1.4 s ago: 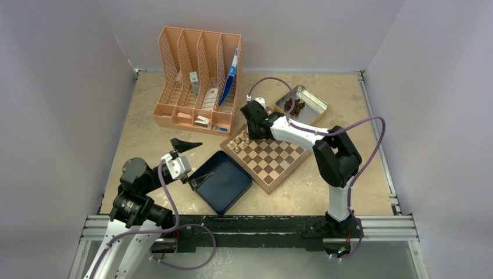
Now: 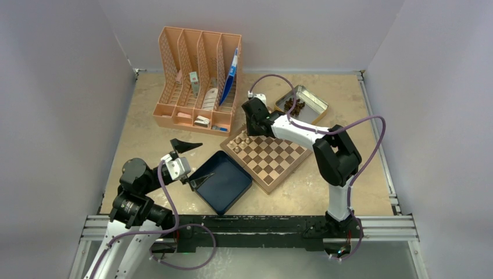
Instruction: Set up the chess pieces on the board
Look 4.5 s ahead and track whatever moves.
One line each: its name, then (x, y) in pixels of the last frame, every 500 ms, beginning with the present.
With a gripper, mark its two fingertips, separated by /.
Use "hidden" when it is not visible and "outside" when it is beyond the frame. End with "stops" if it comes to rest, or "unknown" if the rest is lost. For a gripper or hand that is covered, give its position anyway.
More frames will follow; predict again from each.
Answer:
robot's left gripper: (203, 144)/(215, 171) (203, 144)/(215, 171) (203, 144)/(215, 171) (203, 144)/(215, 171) (203, 144)/(215, 171) (203, 144)/(215, 171) (203, 144)/(215, 171) (204, 144)/(216, 170) (195, 128)/(214, 144) (204, 138)/(219, 147)
robot's right gripper: (251, 131)/(258, 130) (249, 130)/(256, 130) (250, 127)/(255, 127) (255, 125)/(260, 125) (257, 129)/(261, 128) (258, 130)/(260, 130) (258, 130)/(261, 130) (257, 131)/(264, 130) (259, 118)/(282, 118) (272, 126)/(293, 125)

